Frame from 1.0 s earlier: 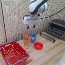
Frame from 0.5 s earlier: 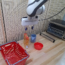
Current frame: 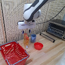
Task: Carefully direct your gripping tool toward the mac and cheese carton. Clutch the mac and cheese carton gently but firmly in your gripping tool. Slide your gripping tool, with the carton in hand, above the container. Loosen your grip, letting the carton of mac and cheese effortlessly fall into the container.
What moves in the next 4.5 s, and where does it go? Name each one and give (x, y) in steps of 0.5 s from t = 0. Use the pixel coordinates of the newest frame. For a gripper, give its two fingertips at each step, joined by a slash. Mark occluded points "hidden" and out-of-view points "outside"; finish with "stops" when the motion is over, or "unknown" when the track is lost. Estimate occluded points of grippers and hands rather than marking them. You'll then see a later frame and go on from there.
yellow and orange mac and cheese carton: (26, 41) (26, 41) (26, 41) (26, 41) (26, 39) (25, 33) (20, 31) (14, 29) (12, 34) (12, 46)
gripper: (30, 32)/(24, 33) (29, 35)/(23, 36) (29, 38)/(23, 39) (28, 39)/(25, 39) (27, 37)/(25, 37) (26, 29)/(25, 29) (22, 26)/(20, 26) (15, 25)/(13, 25) (13, 28)/(10, 29) (12, 39)/(9, 40)

